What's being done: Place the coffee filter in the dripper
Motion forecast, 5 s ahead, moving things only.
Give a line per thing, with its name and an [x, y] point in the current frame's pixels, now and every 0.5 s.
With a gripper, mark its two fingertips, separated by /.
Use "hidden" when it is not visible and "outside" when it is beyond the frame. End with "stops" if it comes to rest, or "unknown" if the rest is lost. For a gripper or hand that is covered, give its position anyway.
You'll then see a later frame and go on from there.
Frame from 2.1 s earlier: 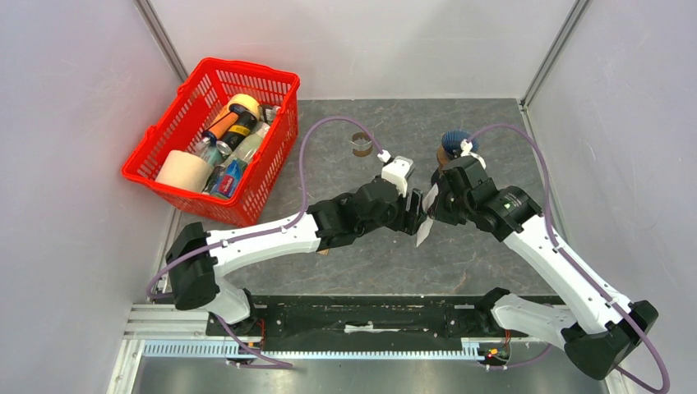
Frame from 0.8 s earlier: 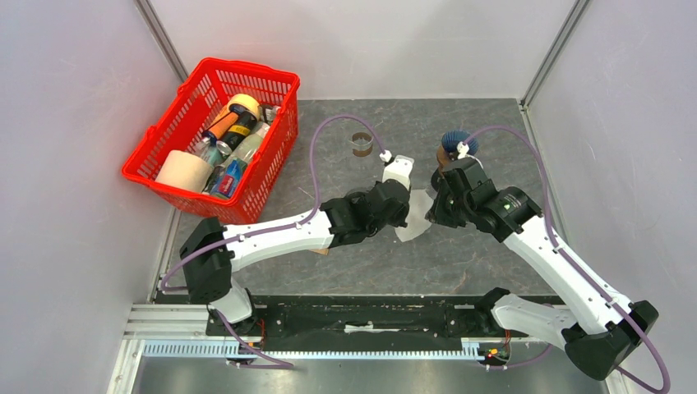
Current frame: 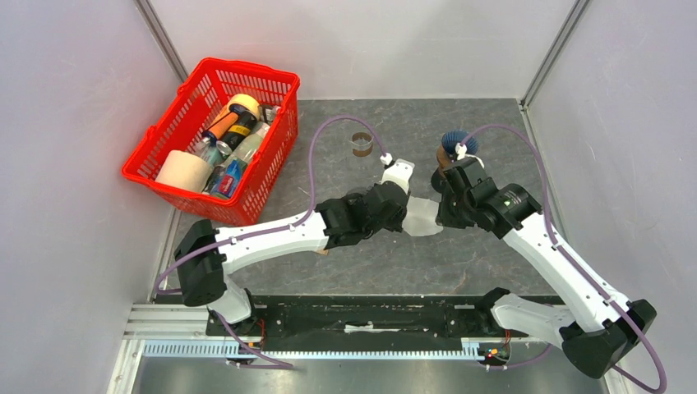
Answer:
white paper coffee filter: [421, 217] [425, 204] [449, 160] [465, 134] [463, 136] [463, 137] [463, 138] [461, 139] [460, 141] stops
robot's left gripper: [400, 210]/[405, 212] [390, 204]/[415, 219] [328, 202]/[358, 210] [297, 211]/[328, 215] [296, 213]/[327, 216] [293, 213]/[325, 216] [292, 215]/[324, 217] [289, 217]/[320, 218] stops
robot's right gripper: [438, 219]/[438, 219] [441, 204]/[441, 204] [469, 152]/[469, 152] [478, 143]/[478, 143] [472, 146]/[474, 147] [476, 130]/[491, 139] [462, 127]/[470, 130] [465, 142]/[468, 143] [457, 156]/[459, 157] stops

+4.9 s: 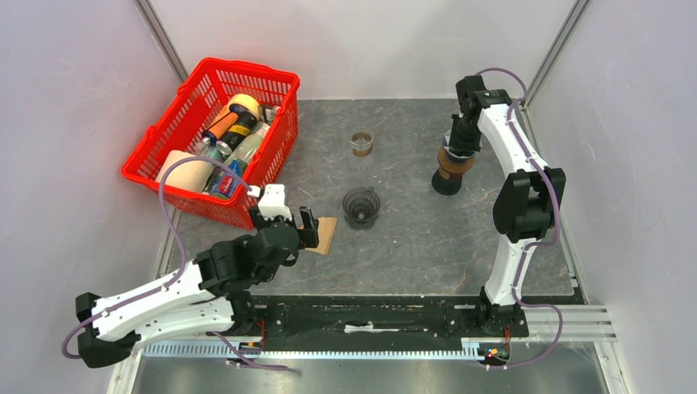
robot's left gripper: [284, 219]/[316, 220] [283, 219]/[315, 219] [281, 219]/[313, 218] [281, 219]/[313, 218] [282, 219]/[313, 219] [281, 221]/[313, 220] [279, 223]/[311, 221] [278, 229]/[308, 222] [294, 232]/[323, 226] [326, 208]/[351, 202] [351, 203]/[351, 203]
robot's right gripper: [455, 159]/[458, 159] [456, 152]/[459, 153] [458, 148]/[464, 149] [458, 131]/[478, 135] [452, 120]/[483, 124] [449, 124]/[480, 128] [459, 107]/[492, 114] [452, 146]/[481, 155] [442, 187]/[469, 195] [446, 203]/[473, 210] [447, 203]/[474, 211]

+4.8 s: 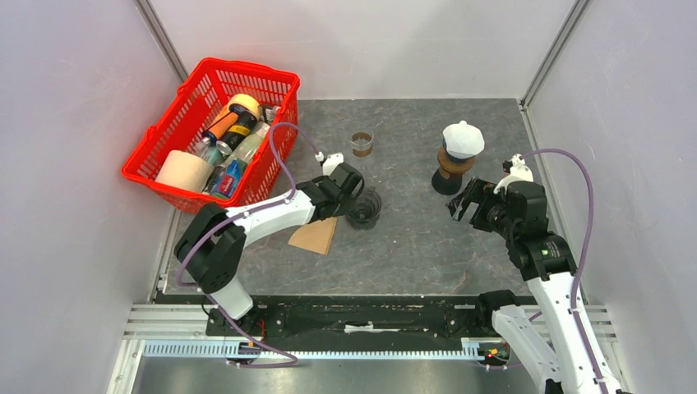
smoky transparent dripper: [363, 207] [363, 171] [363, 136] [363, 118] [362, 114] [362, 121] stops
robot's left gripper: [345, 206]/[350, 206] [354, 198]/[354, 198] [351, 145]/[351, 145] [352, 105]/[352, 105] [345, 116]/[345, 116] [348, 122]/[348, 122] [341, 124]/[356, 115] [333, 119]/[357, 106] [296, 204]/[324, 195] [273, 246]/[298, 234] [275, 250]/[294, 236]
robot's right gripper: [447, 203]/[475, 210] [446, 203]/[474, 211] [448, 203]/[475, 210] [449, 203]/[476, 211] [449, 204]/[476, 212] [449, 204]/[477, 212] [449, 204]/[477, 212] [450, 203]/[477, 212] [443, 205]/[469, 213] [412, 209]/[435, 217] [346, 225]/[372, 227]

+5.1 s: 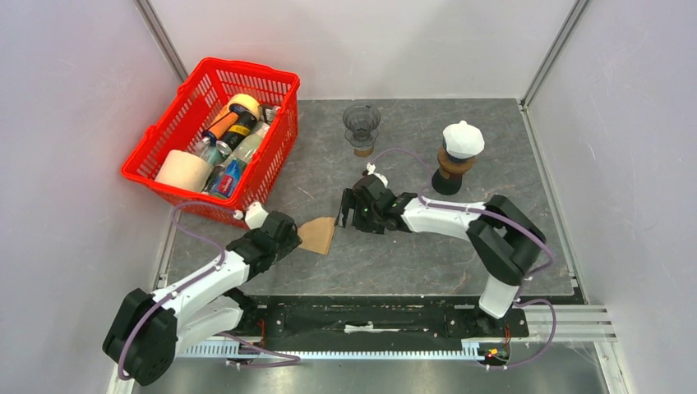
brown paper coffee filter: [315, 235] [319, 234] [321, 231] [335, 215] [355, 226] [374, 243] [369, 238] [367, 216] [367, 184] [382, 215] [383, 227]
robot's left gripper: [279, 249]/[295, 237] [292, 238]/[299, 233] [297, 236]/[302, 231] [292, 239]/[313, 227] [324, 225]/[339, 228] [346, 234]/[357, 242] [357, 251]/[362, 263] [363, 240]/[363, 240] [354, 204]/[354, 204] [352, 225]/[352, 225] [355, 231]/[355, 231]
robot's right gripper: [338, 223]/[363, 228] [324, 220]/[342, 227] [329, 226]/[331, 227] [336, 211]/[336, 211] [373, 234]/[373, 234] [376, 243]/[376, 243] [373, 236]/[373, 236] [378, 226]/[383, 216] [411, 186]/[441, 186] [397, 211]/[422, 196] [375, 218]/[396, 200]

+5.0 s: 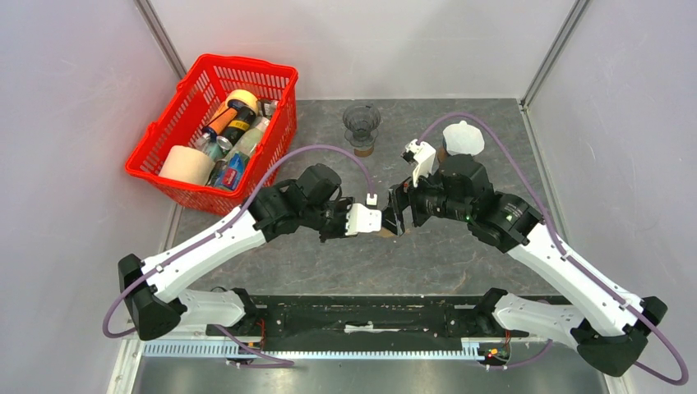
robot's right gripper: [375, 219]/[396, 200] [375, 221]/[396, 202] [375, 227]/[394, 208] [379, 234]/[397, 216] [385, 226]/[406, 210] [389, 227]/[411, 212] [384, 220]/[406, 205] [384, 223]/[405, 206] [385, 225]/[407, 210] [382, 233]/[400, 216] [384, 228]/[406, 212]

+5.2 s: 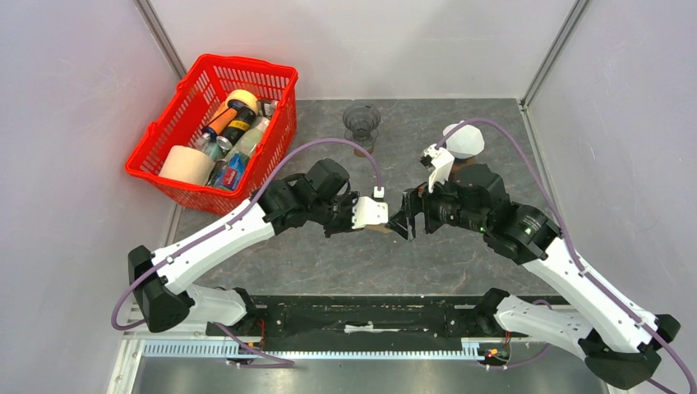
brown paper coffee filter: [386, 226] [386, 227] [386, 228] [385, 229] [386, 226] [388, 222] [391, 214] [389, 193] [386, 177] [382, 181] [383, 186]
robot's left gripper: [357, 226]/[357, 226] [357, 226]/[357, 226] [357, 226]/[357, 226] [357, 226]/[357, 226] [358, 224]/[358, 224] [359, 229]/[359, 229] [360, 215]/[360, 230] [342, 174]/[368, 189] [367, 183]/[387, 181] [379, 180]/[379, 180] [387, 182]/[387, 182]
robot's right gripper: [385, 222]/[408, 206] [385, 215]/[410, 201] [386, 221]/[410, 205] [385, 227]/[406, 210] [386, 229]/[400, 217] [389, 223]/[398, 215] [393, 220]/[393, 220] [407, 199]/[407, 199] [400, 187]/[400, 187] [393, 190]/[401, 188] [389, 188]/[409, 184]

